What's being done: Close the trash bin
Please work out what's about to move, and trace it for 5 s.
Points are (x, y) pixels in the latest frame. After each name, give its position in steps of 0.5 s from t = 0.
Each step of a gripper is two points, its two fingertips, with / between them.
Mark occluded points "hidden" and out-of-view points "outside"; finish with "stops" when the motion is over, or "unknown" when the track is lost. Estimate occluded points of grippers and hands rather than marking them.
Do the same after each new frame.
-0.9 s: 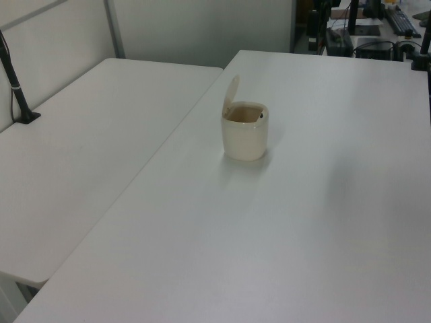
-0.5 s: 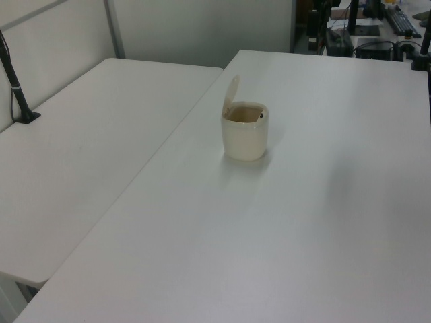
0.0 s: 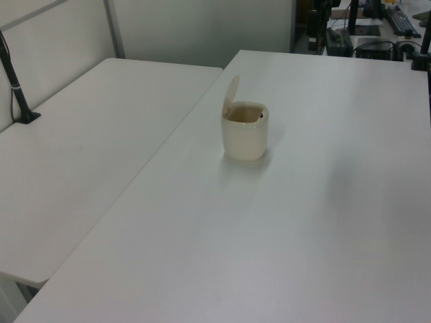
cream trash bin lid: (231, 96) (231, 96) (231, 96) (231, 96) (231, 96) (231, 95) (231, 95) (235, 98) (241, 105) (244, 111) (244, 113)
gripper: (322, 37)/(313, 50) (319, 44)/(315, 52) (314, 50)/(314, 50) (284, 54)/(284, 54) (256, 48)/(255, 48) (239, 48)/(239, 48) (225, 74)/(225, 74) (232, 90)/(232, 90) (248, 99)/(248, 99) (255, 107)/(254, 108) (256, 112)/(256, 112)

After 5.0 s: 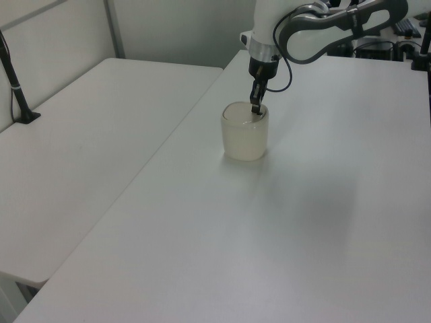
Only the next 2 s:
gripper: (256, 112)/(256, 112) (257, 104)/(257, 105) (287, 74)/(287, 75) (306, 60)/(305, 63) (311, 53)/(305, 63)

